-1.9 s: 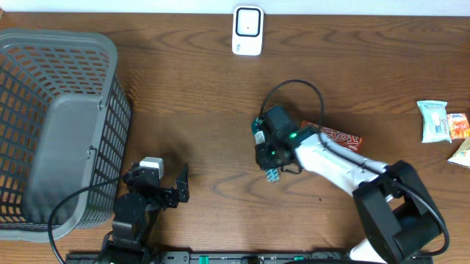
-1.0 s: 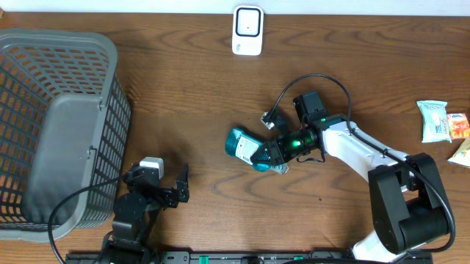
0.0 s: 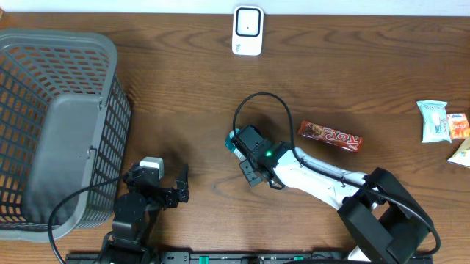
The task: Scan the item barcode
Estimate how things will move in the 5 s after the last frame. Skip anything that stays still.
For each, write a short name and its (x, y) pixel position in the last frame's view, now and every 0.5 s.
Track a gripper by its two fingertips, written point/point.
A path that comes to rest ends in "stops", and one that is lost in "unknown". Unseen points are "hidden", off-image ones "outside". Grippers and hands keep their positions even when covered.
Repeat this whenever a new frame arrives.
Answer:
teal mouthwash bottle: (247, 153) (247, 152) (248, 152) (248, 152) (243, 155) (247, 157) (270, 152) (273, 153) (273, 156) stops
robot's right gripper: (249, 171)/(264, 163) (252, 171)/(266, 164) (245, 168)/(274, 157) (247, 162)/(273, 160) (240, 163)/(249, 163) (246, 163)/(248, 164) (270, 152)/(274, 151) (269, 154)/(283, 152) (270, 155)/(279, 153) (270, 164)/(283, 161) (268, 150)/(279, 147)

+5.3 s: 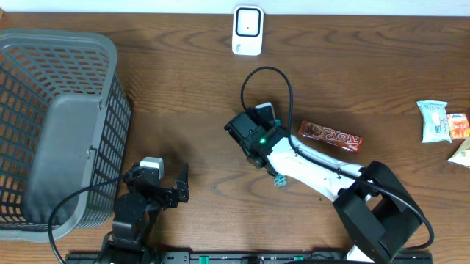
teal mouthwash bottle: (274, 150) (274, 153) hidden (284, 150) (284, 150) (283, 148) (285, 142) (292, 135) (281, 135) (264, 139) (248, 142)
robot's right gripper: (270, 138)/(280, 135) (264, 146)/(277, 141) (259, 143)/(274, 137) (270, 154)/(300, 146) (277, 158)/(302, 154) (282, 160)/(292, 158) (284, 152)/(293, 151) (287, 141)/(304, 140) (289, 142)/(296, 143) (267, 149)/(275, 147) (242, 161)/(246, 157)

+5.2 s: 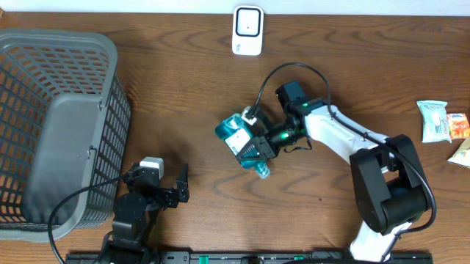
teal mouthwash bottle: (241, 143) (253, 139) (264, 136) (276, 132) (266, 131) (250, 131) (243, 129) (238, 124) (246, 102) (255, 55) (256, 24)
robot's right gripper: (238, 156)/(241, 152) (253, 138)/(259, 135) (269, 135)/(283, 131) (273, 142)/(279, 141) (256, 142)/(263, 140) (251, 138)/(255, 135) (243, 136)/(245, 133) (246, 130)/(246, 128) (250, 109)/(254, 104) (256, 66)/(264, 61) (259, 38)/(268, 33)

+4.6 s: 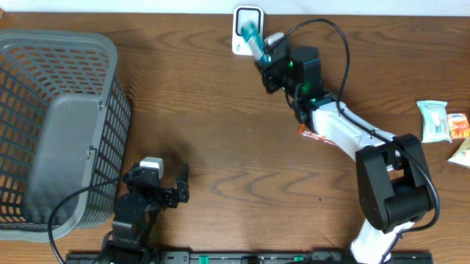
teal mouthwash bottle: (256, 45) (256, 18) (245, 16) (272, 15) (335, 44) (399, 73) (449, 97) stops
light blue wipes packet: (434, 121) (434, 121) (434, 121) (434, 121) (436, 126) (437, 132) (438, 136) hidden (438, 136) stops
small orange packet: (458, 125) (458, 125) (458, 125) (458, 125) (460, 133) (462, 141) (464, 147) stops
robot's right gripper: (259, 58)/(268, 54) (256, 33)/(265, 28) (248, 26)/(256, 21) (278, 17)/(285, 12) (361, 47)/(369, 43) (429, 89)/(439, 89) (429, 79)/(465, 90) (357, 15)/(399, 23) (290, 133)/(320, 115) (298, 143)/(325, 124) (317, 134)/(317, 134)

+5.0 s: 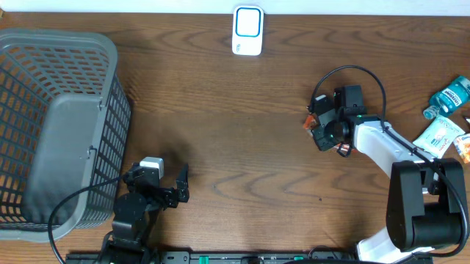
red candy bar: (328, 136) (278, 123) (275, 134) (276, 141) (277, 144) (272, 129) (265, 110) (258, 91) (250, 67) (241, 41) (231, 15)
robot's right gripper: (317, 134)/(317, 134) (272, 119)/(272, 119) (269, 125)/(269, 125) (269, 130)/(269, 130) (269, 131)/(269, 131) (270, 126)/(270, 126) (260, 95)/(260, 95) (250, 93)/(250, 93) (238, 33)/(238, 33) (233, 13)/(233, 13) (231, 20)/(231, 20)

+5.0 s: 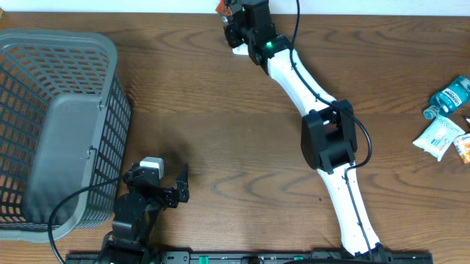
red candy bar: (231, 15) hidden hidden hidden hidden (411, 102) stops
robot's right gripper: (231, 20)/(231, 20) (274, 49)/(274, 49) (395, 66)/(395, 66) (421, 86)/(457, 93) (418, 25)/(461, 40) (443, 16)/outside (455, 136)/outside (461, 212)/outside outside outside (427, 176)/outside

